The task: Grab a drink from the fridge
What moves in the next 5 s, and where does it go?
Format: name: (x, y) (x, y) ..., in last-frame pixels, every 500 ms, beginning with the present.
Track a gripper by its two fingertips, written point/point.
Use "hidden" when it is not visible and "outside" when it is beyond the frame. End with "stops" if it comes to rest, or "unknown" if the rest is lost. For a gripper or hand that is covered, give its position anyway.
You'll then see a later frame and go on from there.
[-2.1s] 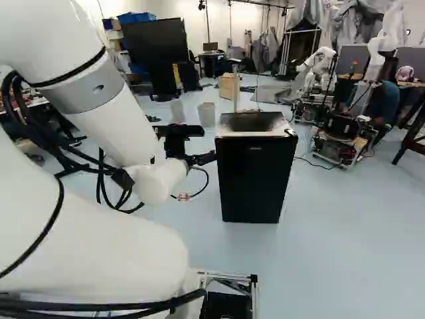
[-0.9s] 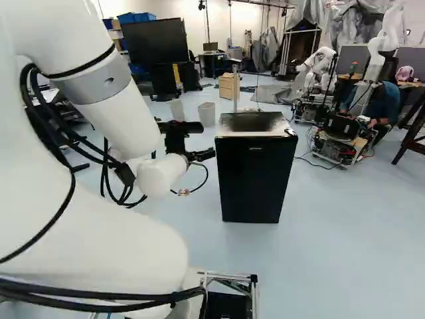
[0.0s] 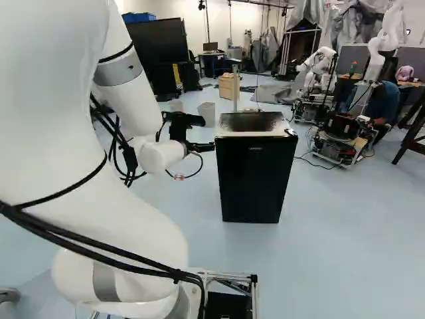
black gripper with orange fingertips: (185, 135)/(216, 144) (187, 135)/(214, 146) (188, 134)/(212, 147) (190, 135)/(209, 150) (192, 135)/(208, 152) (194, 137)/(208, 154) (197, 140)/(211, 156) (200, 143)/(213, 158) (205, 142)/(216, 157) (209, 140)/(221, 156) (212, 141)/(224, 156)

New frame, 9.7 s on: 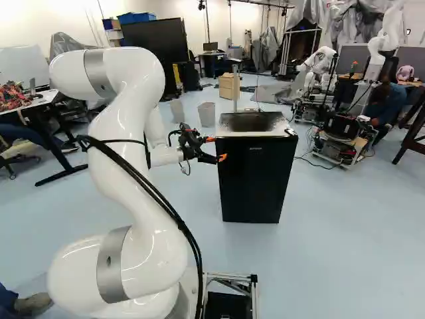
black gripper with orange fingertips: (216, 139)/(227, 154) (216, 140)/(228, 156) (214, 142)/(226, 158) (211, 144)/(224, 159) (208, 146)/(221, 160) (205, 143)/(218, 157) (206, 141)/(218, 156) (209, 140)/(221, 155) (212, 140)/(224, 154) (215, 140)/(227, 155) (218, 141)/(230, 157)

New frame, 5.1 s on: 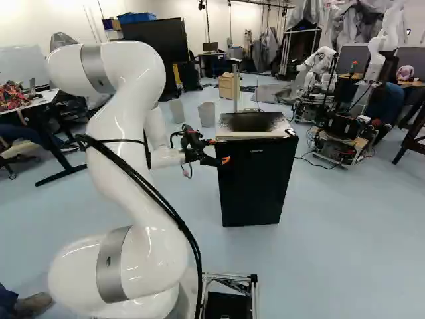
black mini fridge door: (255, 180) (257, 185) (258, 190) (260, 192) (260, 192) (263, 195) (269, 199) (273, 202) (279, 204) (285, 206) (292, 208)
black gripper with orange fingertips: (219, 142)/(230, 157) (219, 147)/(231, 162) (219, 153)/(232, 168) (220, 159)/(234, 173) (226, 165)/(242, 181) (236, 170)/(252, 188) (246, 177)/(262, 197) (259, 185)/(274, 212) (276, 191)/(288, 223) (295, 196)/(304, 232) (313, 200)/(319, 239)

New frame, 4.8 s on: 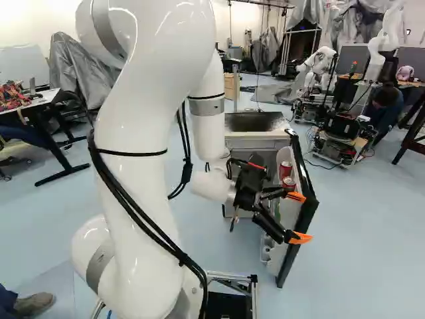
black mini fridge door: (288, 207) (299, 208) (308, 209) (315, 209) stops
black gripper with orange fingertips: (305, 199)/(313, 238) (325, 201)/(329, 240) (346, 202)/(346, 242) (365, 204)/(361, 245) (366, 206)/(364, 248) (347, 199)/(355, 240) (329, 193)/(345, 232) (299, 179)/(323, 210) (271, 167)/(299, 190) (255, 160)/(284, 174) (243, 157)/(273, 165)

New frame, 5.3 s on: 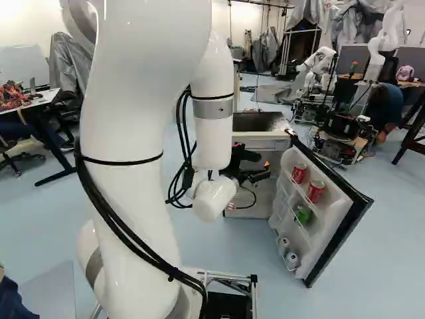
black gripper with orange fingertips: (237, 156)/(268, 163) (245, 157)/(275, 166) (253, 159)/(282, 170) (265, 159)/(295, 173) (281, 161)/(308, 182) (291, 169)/(314, 193) (290, 169)/(312, 193) (294, 172)/(314, 195) (298, 175)/(319, 198) (304, 175)/(323, 198) (307, 175)/(326, 197)

